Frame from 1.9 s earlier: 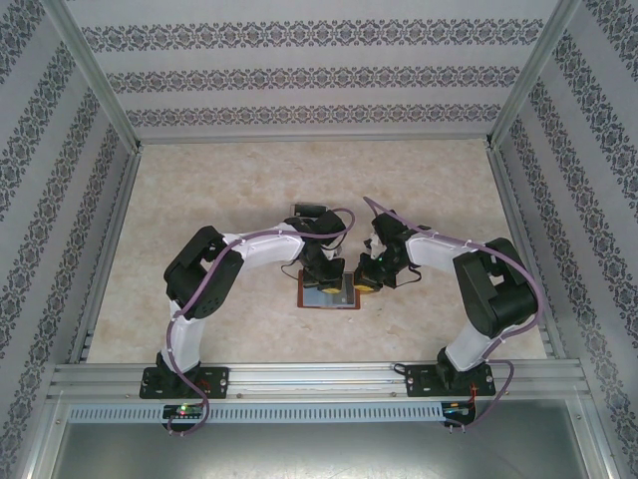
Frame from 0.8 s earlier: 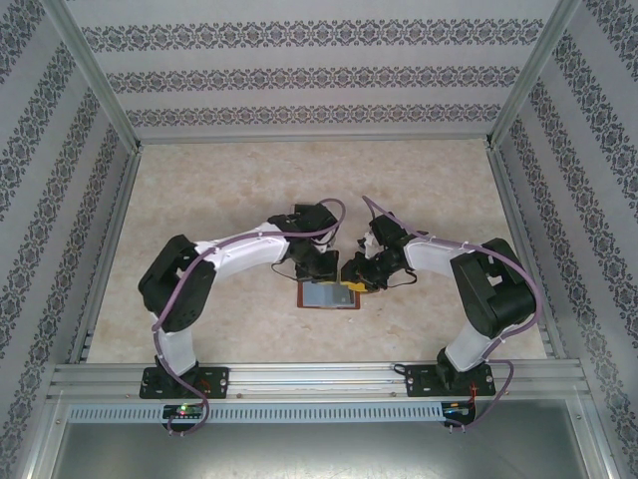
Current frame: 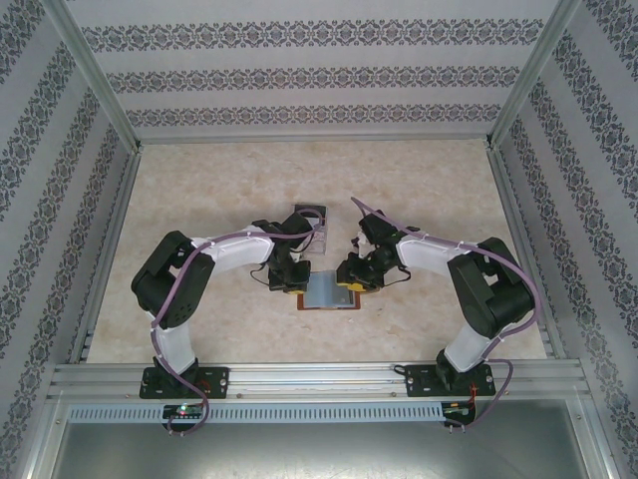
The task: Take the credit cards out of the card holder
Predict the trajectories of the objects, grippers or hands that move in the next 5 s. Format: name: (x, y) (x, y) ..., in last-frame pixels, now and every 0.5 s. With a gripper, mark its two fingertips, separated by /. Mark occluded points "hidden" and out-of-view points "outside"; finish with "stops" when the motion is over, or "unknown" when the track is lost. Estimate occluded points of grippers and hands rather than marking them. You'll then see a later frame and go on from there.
robot's left gripper: (306, 294)/(306, 294) (306, 294)/(306, 294) (305, 292)/(306, 292) (310, 286)/(310, 286) (344, 288)/(345, 288) (335, 293)/(335, 293) (334, 293)/(335, 293) (334, 294)/(335, 294) (334, 294)/(335, 294) (335, 294)/(335, 294) (322, 271)/(322, 271)

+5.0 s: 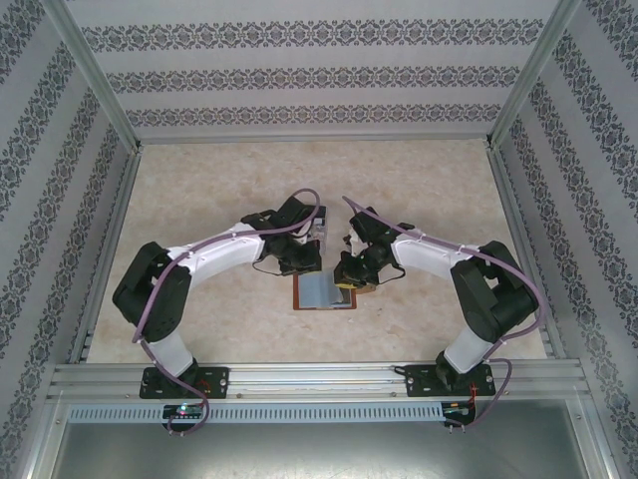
robot's left gripper: (322, 272)/(322, 272) (306, 270)/(306, 270) (296, 267)/(296, 267) (294, 267)/(294, 267) (294, 269)/(295, 269) (311, 273)/(311, 273) (339, 278)/(340, 278) (331, 285)/(331, 285) (331, 286)/(331, 286) (327, 288)/(327, 288) (325, 288)/(325, 288)
robot's right gripper: (336, 285)/(339, 286) (321, 282)/(328, 284) (303, 282)/(311, 284) (297, 287)/(305, 289) (291, 285)/(298, 288) (311, 269)/(318, 272) (343, 281)/(350, 283) (345, 287)/(350, 288) (338, 286)/(342, 287) stops

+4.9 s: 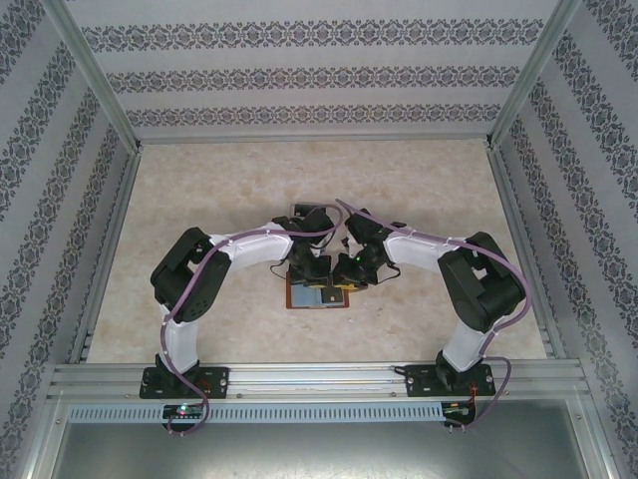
black credit card: (332, 287) (329, 287) (326, 287) (323, 287) stops
robot's left gripper: (325, 288)/(326, 288) (322, 288)/(322, 288) (318, 288)/(319, 288) (316, 287)/(317, 287) (319, 286)/(319, 286) (319, 287)/(320, 287) (319, 287)/(320, 287) (317, 287)/(318, 287) (315, 285)/(315, 285) stops

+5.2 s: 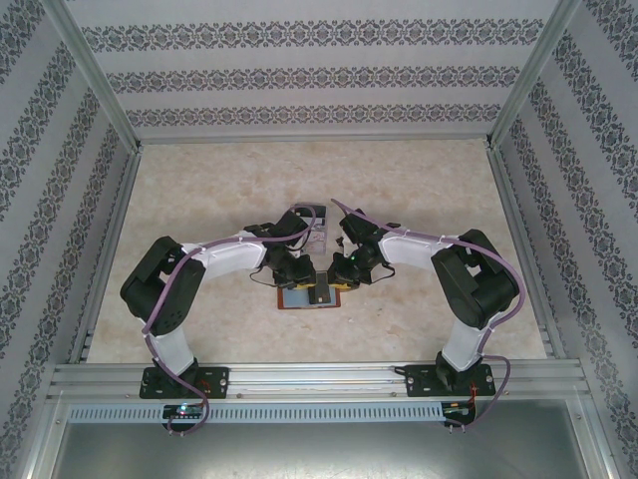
black credit card: (319, 287) (319, 287) (319, 287) (312, 288) (304, 288) (304, 286) (307, 286) (310, 279) (311, 268) (307, 251) (304, 217)
robot's left gripper: (312, 287)/(317, 285) (309, 288)/(316, 286) (312, 289)/(316, 287) (309, 285)/(312, 284) (298, 285)/(300, 285) (301, 279)/(305, 278) (308, 281)/(309, 281) (315, 273)/(315, 273) (318, 265)/(319, 265) (312, 252)/(312, 253) (310, 217)/(310, 218)
robot's right gripper: (331, 286)/(335, 287) (331, 286)/(335, 287) (332, 286)/(336, 287) (332, 286)/(336, 288) (332, 286)/(336, 288) (332, 287)/(337, 288) (332, 287)/(337, 288) (336, 288)/(340, 289) (346, 274)/(350, 276) (366, 259)/(370, 260) (370, 260)/(375, 262)

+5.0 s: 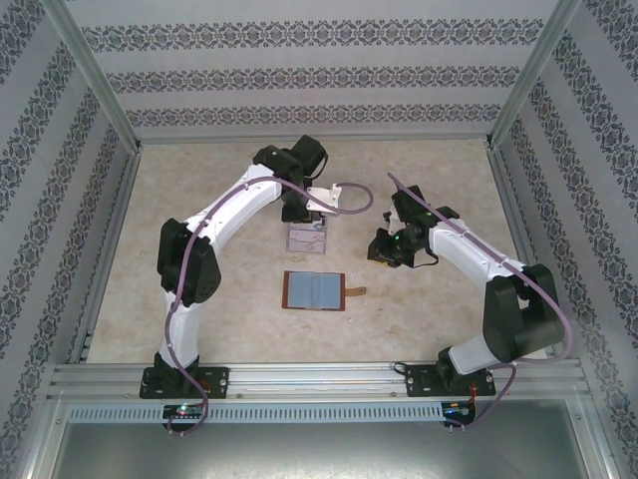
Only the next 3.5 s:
robot's left gripper: (310, 217)/(310, 217) (313, 209)/(313, 210) (314, 213)/(314, 215) (314, 197)/(313, 207) (288, 187)/(297, 220) (230, 212)/(259, 230) (182, 236)/(216, 235) (189, 223)/(221, 223)
robot's right gripper: (370, 260)/(375, 262) (374, 260)/(379, 262) (374, 261)/(379, 263) (375, 262)/(379, 263) (375, 244)/(405, 251) (396, 225)/(429, 226) (418, 225)/(451, 229) (415, 217)/(449, 218)

